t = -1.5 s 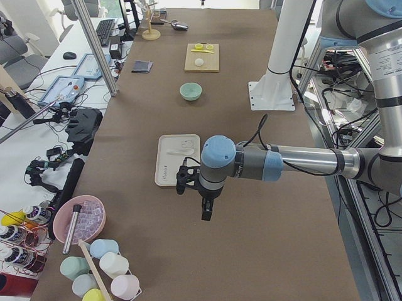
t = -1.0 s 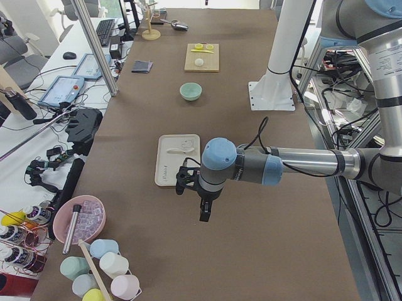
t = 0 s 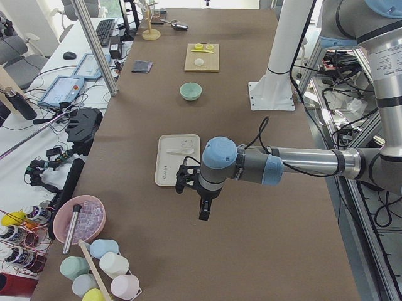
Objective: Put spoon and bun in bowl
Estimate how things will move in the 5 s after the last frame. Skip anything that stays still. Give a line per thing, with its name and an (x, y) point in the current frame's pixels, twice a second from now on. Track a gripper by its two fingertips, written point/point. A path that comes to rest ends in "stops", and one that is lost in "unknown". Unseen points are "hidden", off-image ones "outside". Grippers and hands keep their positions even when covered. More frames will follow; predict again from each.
white spoon: (181, 151) hidden hidden hidden (181, 151) (181, 151) (181, 151) (181, 151) (181, 149) (181, 139) (181, 115)
robot's left gripper: (202, 215)/(205, 192) (203, 212)/(206, 189) (197, 205)/(199, 182) (185, 179)/(187, 159) (176, 152)/(177, 136) (166, 147)/(168, 133) (170, 152)/(172, 141) (176, 152)/(178, 145) (178, 152)/(178, 150) (177, 143)/(178, 142) (178, 115)/(178, 114)
robot's right gripper: (208, 5)/(207, 1) (208, 5)/(206, 1) (206, 7)/(204, 3) (201, 17)/(201, 13) (201, 35)/(200, 30) (204, 46)/(203, 41) (206, 49)/(204, 44) (205, 49)/(204, 44) (205, 49)/(204, 44) (204, 49)/(203, 44) (202, 52)/(201, 47)

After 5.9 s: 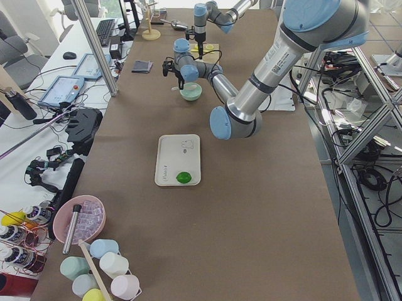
white round bun: hidden hidden hidden hidden (196, 62) (196, 72) (195, 83) (195, 90) stops
robot's left gripper: (182, 89)/(182, 88) (180, 89)/(181, 86) (180, 91)/(181, 79) (180, 92)/(181, 80) (178, 97)/(179, 84) (173, 118)/(177, 104) (169, 128)/(174, 113) (167, 129)/(172, 113) (161, 150)/(169, 134) (168, 196)/(179, 177) (181, 219)/(190, 198)
robot's right gripper: (201, 58)/(200, 53) (202, 60)/(201, 55) (203, 61)/(202, 57) (202, 60)/(202, 60) (198, 60)/(198, 59) (198, 70)/(198, 69) (198, 81)/(198, 80) (194, 76)/(195, 70) (190, 45)/(190, 39) (194, 16)/(192, 10) (198, 4)/outside

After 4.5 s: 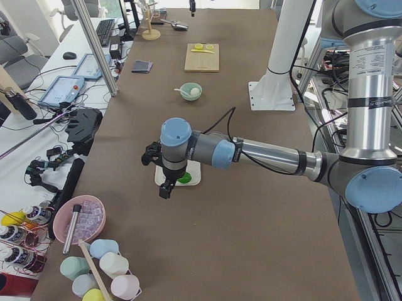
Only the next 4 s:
robot's left gripper: (167, 195)/(179, 177) (181, 219)/(190, 197) (181, 218)/(188, 196) (180, 211)/(187, 189) (181, 209)/(188, 187) (179, 212)/(187, 190) stops
robot's right gripper: (194, 16)/(192, 11) (198, 4)/outside (202, 5)/outside (204, 5)/(202, 0) (203, 4)/outside stops

